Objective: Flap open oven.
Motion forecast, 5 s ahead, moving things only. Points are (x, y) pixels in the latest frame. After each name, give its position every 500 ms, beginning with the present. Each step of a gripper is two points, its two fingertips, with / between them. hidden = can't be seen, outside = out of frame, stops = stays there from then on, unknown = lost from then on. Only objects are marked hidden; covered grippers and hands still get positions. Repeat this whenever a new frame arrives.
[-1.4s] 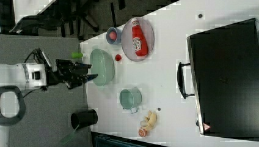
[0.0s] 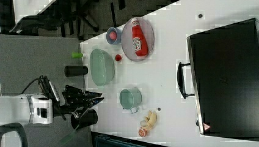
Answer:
oven door with black handle: (190, 80) (190, 80) (190, 80) (190, 80) (190, 80) (190, 80) (187, 80) (184, 79) stops
robot gripper: (104, 98)/(102, 94) (122, 95)/(118, 92) (147, 91)/(143, 89) (172, 88)/(168, 87) (193, 84)/(189, 85) (194, 83)/(190, 85) (187, 82)/(183, 83) (180, 81)/(176, 83) (176, 83)/(173, 83) (175, 83)/(172, 83) (146, 82)/(144, 80)

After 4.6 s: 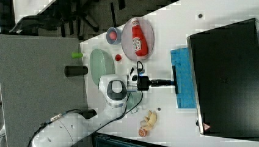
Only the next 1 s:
robot gripper: (175, 83)/(172, 83) (143, 82)/(140, 80) (110, 81)/(108, 77)

